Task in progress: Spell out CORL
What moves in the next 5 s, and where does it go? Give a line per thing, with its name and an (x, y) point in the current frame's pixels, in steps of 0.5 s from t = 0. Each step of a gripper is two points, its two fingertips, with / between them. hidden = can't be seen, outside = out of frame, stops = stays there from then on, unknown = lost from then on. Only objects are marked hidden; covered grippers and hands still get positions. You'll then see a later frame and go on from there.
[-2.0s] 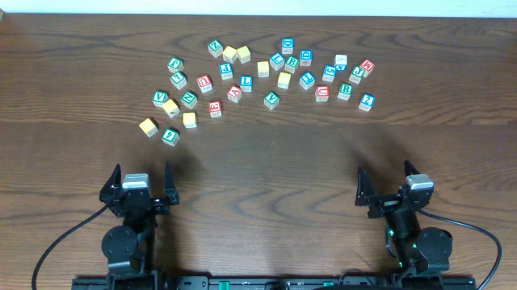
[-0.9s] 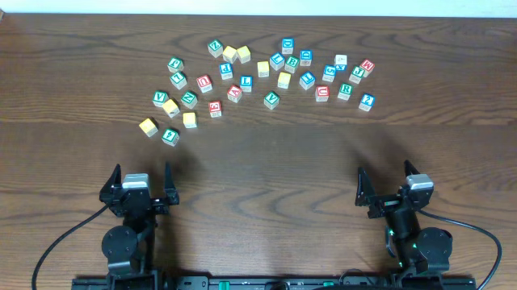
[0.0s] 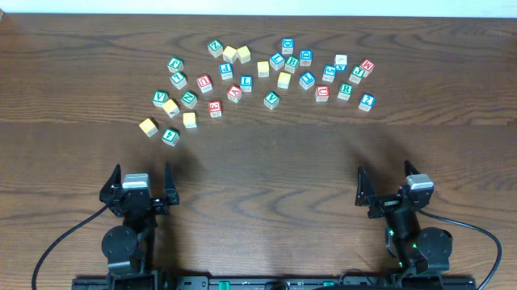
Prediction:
robot's left gripper: (119, 166)/(164, 164) (119, 166)/(164, 164) (119, 166)/(164, 164) (120, 166)/(165, 164) (128, 162)/(172, 162) (133, 120)/(176, 126) (132, 111)/(175, 116) stops
robot's right gripper: (361, 168)/(402, 162) (361, 168)/(402, 162) (361, 168)/(402, 162) (361, 168)/(402, 162) (361, 168)/(402, 162) (361, 168)/(402, 162) (361, 168)/(402, 162) (359, 168)/(401, 162) (353, 172)/(393, 162) (353, 147)/(394, 136) (351, 92)/(391, 87)

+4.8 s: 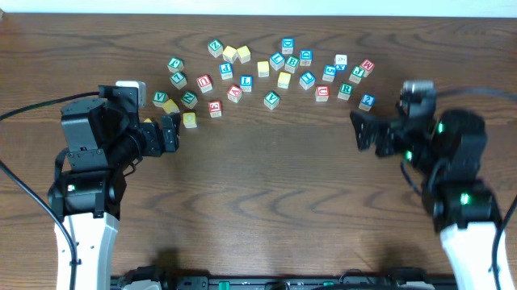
robot's left gripper: (132, 111)/(175, 116) (128, 102)/(171, 102) (139, 88)/(182, 88) (168, 51)/(210, 52) (183, 45)/(221, 46) (242, 48)/(276, 56) (269, 70)/(298, 80) (269, 73)/(297, 83) (272, 64)/(299, 73) (273, 65)/(296, 72) (275, 72)/(292, 78)
robot's right gripper: (352, 113)/(392, 105) (346, 90)/(385, 86) (344, 87)/(382, 85) (341, 73)/(378, 70) (343, 73)/(379, 70) (352, 75)/(390, 76) (353, 77)/(391, 77) (354, 78)/(393, 79) stops

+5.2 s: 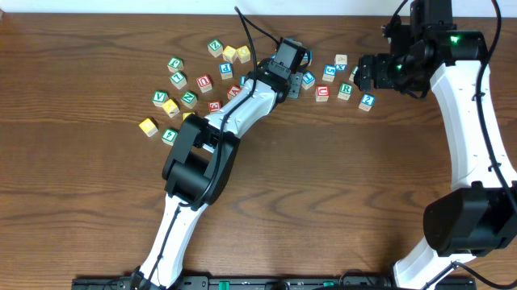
robot's left gripper: (275, 72)/(292, 77) (276, 70)/(292, 75) (277, 69)/(293, 74) (278, 74)/(292, 78) (280, 74)/(289, 77) (276, 65)/(286, 67) (251, 41)/(264, 44) (227, 88)/(241, 90) (232, 119)/(244, 119) (240, 123)/(250, 122) (243, 126)/(253, 125)

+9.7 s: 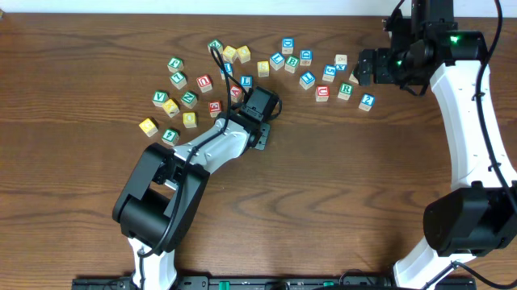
robot's left gripper: (237, 126)/(255, 133) (238, 113)/(256, 120) (224, 90)/(247, 95) (162, 83)/(186, 81) (133, 81)/(166, 74) (132, 82)/(169, 74) (135, 84)/(171, 76) (159, 94)/(191, 89) (159, 100)/(191, 95) (161, 104)/(192, 99) (162, 112)/(192, 107)
robot's right gripper: (356, 72)/(396, 73) (356, 72)/(396, 73) (354, 72)/(394, 72) (348, 71)/(385, 75) (345, 47)/(383, 53) (343, 55)/(377, 65) (332, 57)/(366, 66) (330, 61)/(365, 70) stops

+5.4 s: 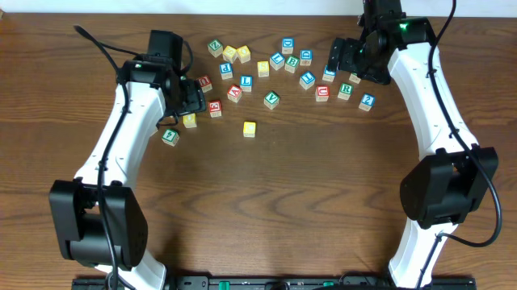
robot's left gripper: (166, 108)/(196, 104) (170, 114)/(200, 110) (170, 114)/(200, 110) (173, 118)/(202, 114) (177, 117)/(203, 114) (180, 114)/(201, 113) (182, 122)/(200, 121) (184, 121)/(195, 121) (183, 110)/(193, 109) (231, 108)/(241, 108) (258, 120)/(269, 122)

